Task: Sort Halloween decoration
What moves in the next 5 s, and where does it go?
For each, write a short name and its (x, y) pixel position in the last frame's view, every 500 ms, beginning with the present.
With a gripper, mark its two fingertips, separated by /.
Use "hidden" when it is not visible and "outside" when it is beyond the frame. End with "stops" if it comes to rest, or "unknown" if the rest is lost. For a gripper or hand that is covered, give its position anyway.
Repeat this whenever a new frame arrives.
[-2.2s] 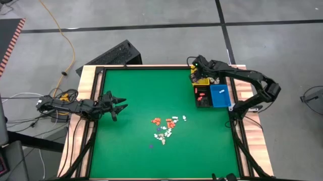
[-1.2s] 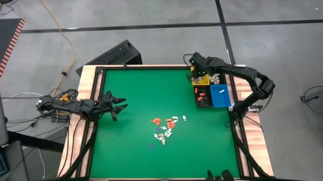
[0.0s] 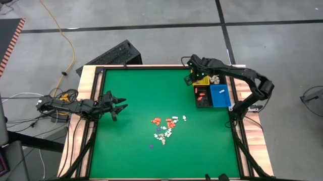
robot's left gripper: (126, 100)/(127, 105) (125, 98)/(127, 102) (124, 96)/(126, 99) (126, 94)/(126, 97) (157, 84)/(157, 88) (183, 81)/(185, 85) (193, 72)/(195, 76) (193, 66)/(196, 71) (192, 65)/(194, 69) (192, 66)/(195, 70) (196, 67)/(198, 69)
robot's right gripper: (191, 78)/(195, 77) (195, 77)/(200, 75) (194, 74)/(201, 72) (190, 74)/(196, 72) (189, 67)/(195, 67) (194, 65)/(201, 67) (193, 66)/(200, 67) (192, 64)/(199, 66) (190, 64)/(196, 66) stops

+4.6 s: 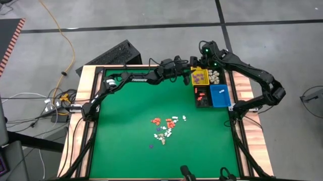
robot's left gripper: (193, 66)/(195, 70) (196, 66)/(198, 68) (198, 69)/(198, 69) (199, 70)/(199, 70) (197, 66)/(199, 71) (198, 65)/(201, 70) (200, 68)/(200, 68) (199, 68)/(199, 68) (199, 69)/(201, 74) (188, 81)/(188, 87) (149, 56)/(147, 65)
robot's right gripper: (189, 64)/(196, 65) (189, 64)/(195, 65) (190, 64)/(196, 65) (194, 64)/(201, 65) (194, 66)/(201, 66) (192, 66)/(199, 67) (191, 67)/(198, 67) (195, 61)/(202, 61) (194, 61)/(201, 62) (201, 54)/(208, 55) (199, 59)/(204, 57)

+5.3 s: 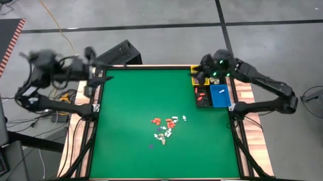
robot's left gripper: (113, 66)/(113, 75) (115, 85)/(115, 91) (122, 93)/(123, 98) (123, 95)/(124, 101) (125, 111)/(124, 117) (121, 115)/(120, 121) stops
robot's right gripper: (188, 75)/(191, 70) (164, 119)/(165, 111) (154, 143)/(153, 134) (149, 150)/(147, 141) (151, 150)/(149, 141) (151, 152)/(150, 143) (151, 151)/(150, 142) (151, 149)/(151, 145) (151, 145)/(151, 141) (157, 122)/(156, 119) (181, 87)/(182, 84)

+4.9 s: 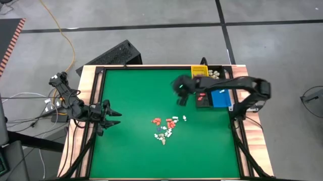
robot's left gripper: (121, 115)/(120, 122) (120, 120)/(118, 127) (116, 124)/(112, 130) (118, 124)/(115, 130) (122, 121)/(120, 127) (123, 121)/(120, 128) (125, 118)/(123, 124) stops
robot's right gripper: (176, 94)/(177, 91) (197, 71)/(200, 70) (194, 77)/(200, 74) (173, 92)/(176, 86) (160, 126)/(161, 118) (157, 132)/(158, 125) (159, 133)/(160, 125) (158, 132)/(159, 124) (156, 132)/(156, 126) (158, 133)/(159, 126) (158, 131)/(159, 127)

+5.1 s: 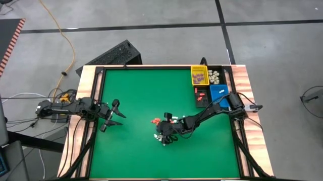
robot's left gripper: (126, 118)/(123, 124) (126, 118)/(123, 124) (126, 118)/(123, 124) (126, 118)/(123, 123) (126, 117)/(123, 123) (126, 117)/(123, 123) (126, 109)/(124, 114) (127, 102)/(126, 107) (128, 105)/(128, 110) stops
robot's right gripper: (158, 130)/(159, 127) (157, 130)/(157, 130) (167, 110)/(167, 110) (195, 77)/(195, 77) (196, 77)/(200, 76) (195, 79)/(200, 76) (197, 75)/(201, 73) (180, 86)/(182, 83) (182, 111)/(185, 108) (184, 117)/(187, 114) (183, 120)/(186, 118)

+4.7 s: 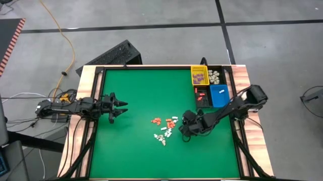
white ghost decoration: (184, 118) (184, 118) (190, 107) hidden hidden hidden (223, 96) stops
robot's right gripper: (182, 119)/(185, 116) (184, 120)/(185, 119) (189, 108)/(190, 107) (218, 90)/(219, 90) (221, 89)/(224, 90) (208, 91)/(216, 91) (179, 114)/(182, 106) (173, 120)/(175, 112) (174, 120)/(174, 117) (173, 115)/(173, 114) (187, 101)/(188, 100)

